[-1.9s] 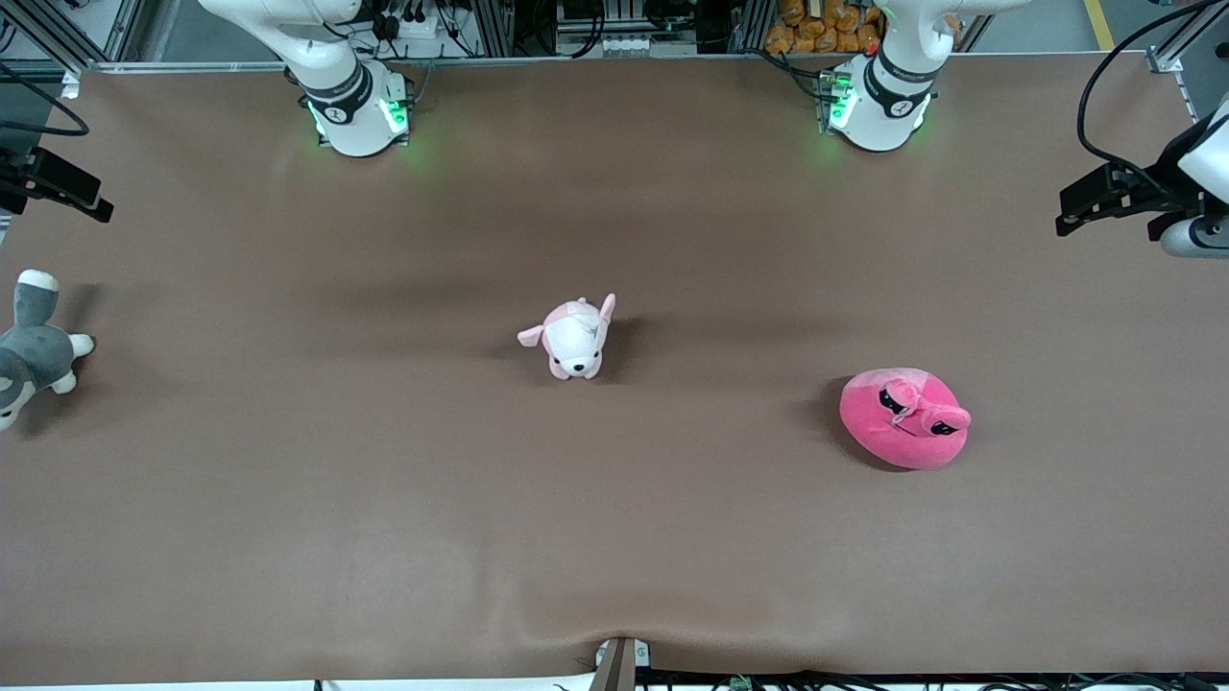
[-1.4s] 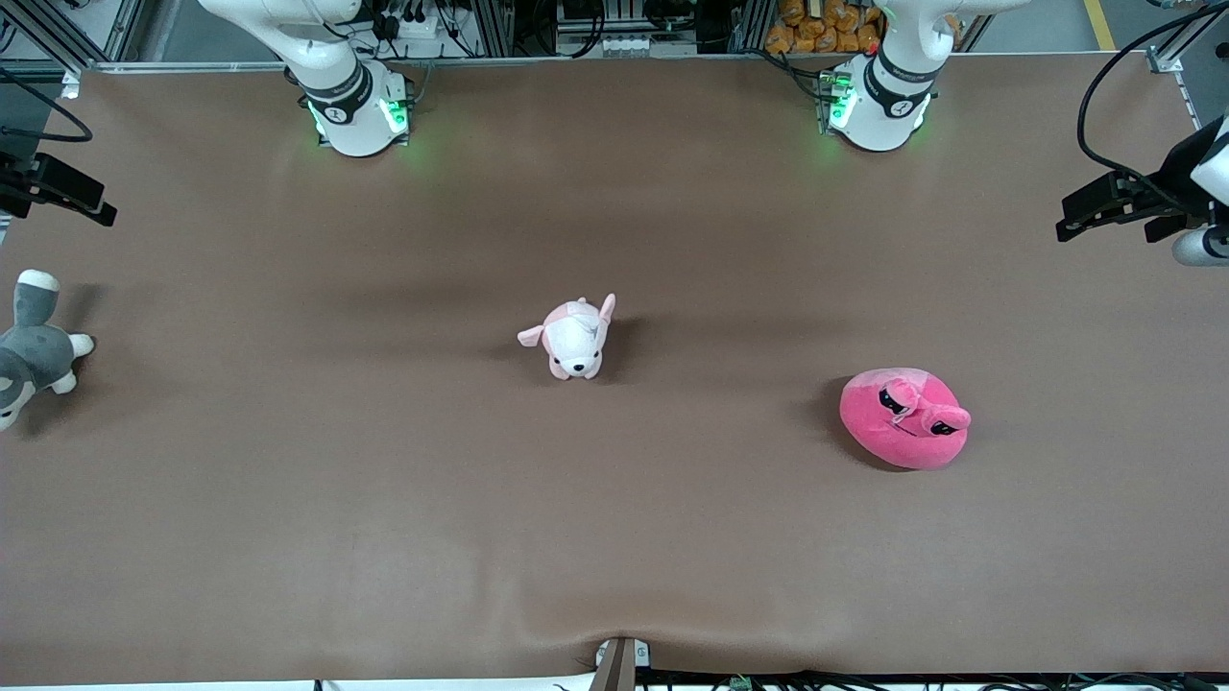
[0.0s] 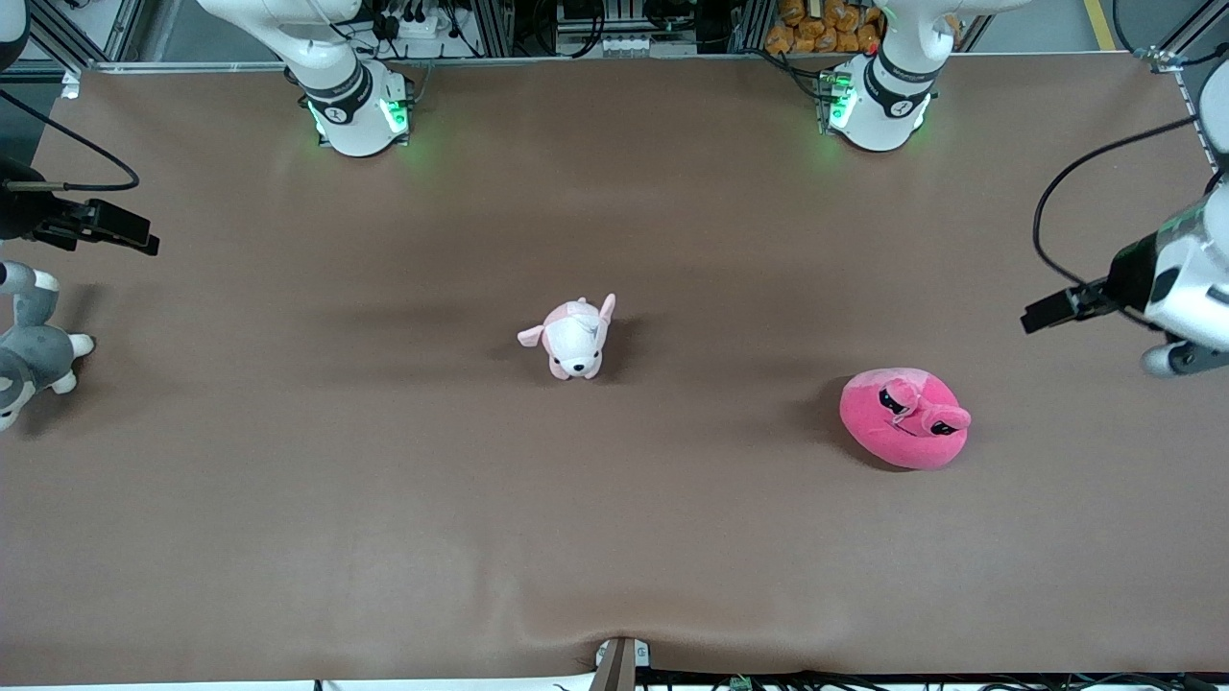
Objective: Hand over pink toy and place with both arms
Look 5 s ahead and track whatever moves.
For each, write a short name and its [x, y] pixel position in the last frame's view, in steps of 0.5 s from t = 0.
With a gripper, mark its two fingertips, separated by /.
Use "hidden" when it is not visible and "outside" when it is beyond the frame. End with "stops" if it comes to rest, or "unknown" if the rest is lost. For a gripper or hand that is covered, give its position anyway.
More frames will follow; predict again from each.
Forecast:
round bright pink plush toy: [904, 418] [904, 418] [904, 418] [904, 418] [904, 418] [906, 420] [911, 429] [898, 443] [808, 426] [698, 388] [636, 368]
robot's left gripper: [1031, 330]/[1100, 311] [1001, 378]/[1063, 357] [973, 414]/[1019, 380] [965, 437]/[994, 390] [951, 440]/[972, 391] [945, 427]/[958, 397] [956, 427]/[957, 420] [953, 437]/[951, 428] [852, 411]/[849, 402] [729, 361]/[727, 352] [643, 338]/[642, 330]
robot's right gripper: [77, 243]/[153, 247] [78, 243]/[154, 247] [78, 243]/[153, 247] [85, 237]/[159, 241] [115, 248]/[189, 249] [128, 262]/[201, 263] [214, 255]/[272, 271] [311, 230]/[351, 269] [422, 242]/[445, 306] [532, 274]/[536, 344] [574, 307]/[559, 381]

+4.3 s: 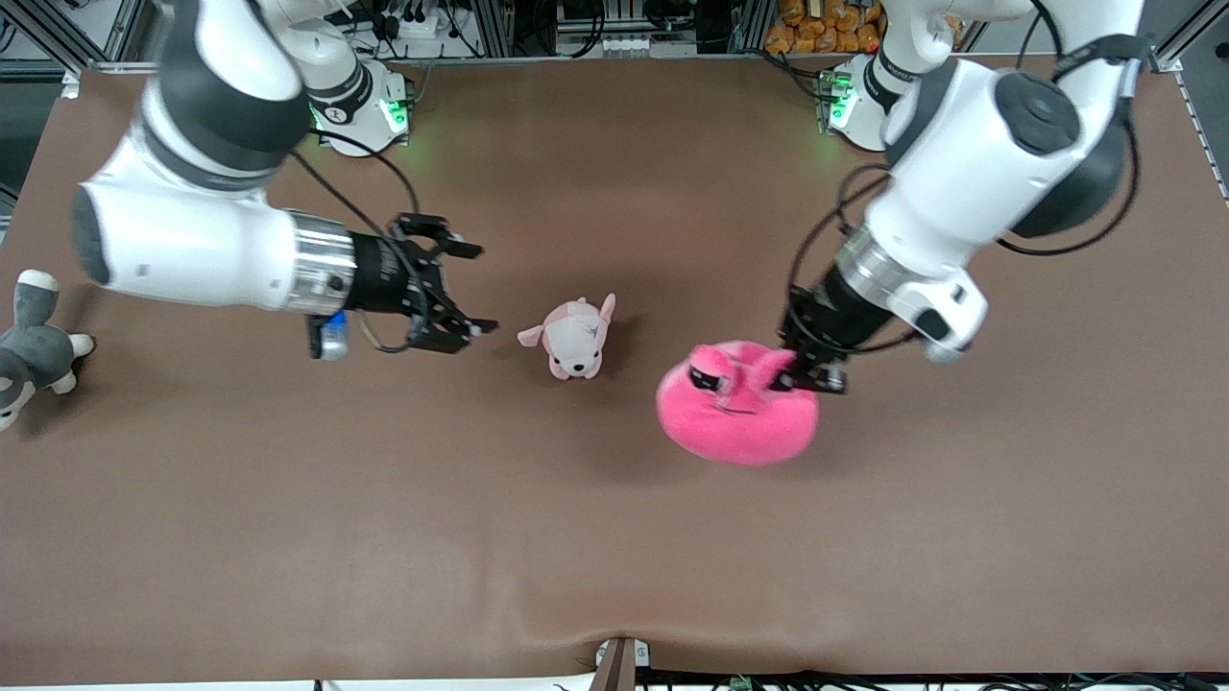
round bright pink plush toy: [737, 403] [656, 373] [615, 362] [614, 362] [516, 364] [333, 372] [250, 370] [261, 367] [264, 377] stops
robot's left gripper: [777, 383]/[775, 374] [680, 348]/[679, 339] [625, 334]/[624, 326] [627, 337]/[626, 329] [640, 356]/[637, 330] [739, 424]/[736, 362] [890, 448]/[899, 383] [942, 366]/[980, 314] [960, 313]/[1019, 281] [983, 283]/[1056, 272] [1017, 236]/[1096, 242]
robot's right gripper: [482, 256]/[496, 324] [557, 293]/[548, 366] [581, 315]/[566, 381] [576, 341]/[573, 354] [518, 343]/[516, 352] [308, 356]/[306, 364] [178, 352]/[176, 359] [207, 347]/[207, 353] [201, 348]/[197, 375] [112, 320]/[108, 382] [75, 328]/[89, 381]

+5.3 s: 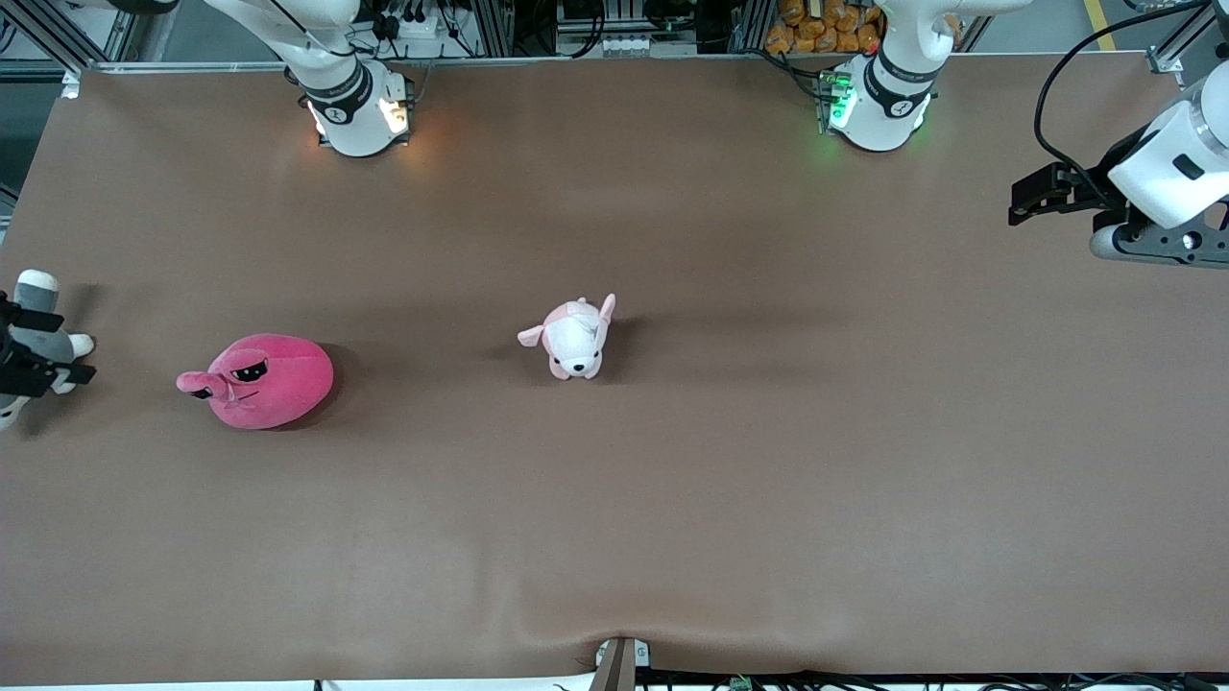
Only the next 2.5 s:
robot's left gripper: [1016, 223]/[1095, 229] [1030, 222]/[1113, 226] [1042, 230]/[1127, 233] [1037, 239]/[1123, 243] [1041, 245]/[1127, 249] [1039, 249]/[1124, 253]
robot's right gripper: [61, 324]/[91, 372] [23, 205]/[99, 227] [57, 193]/[136, 199] [31, 187]/[116, 194] stops

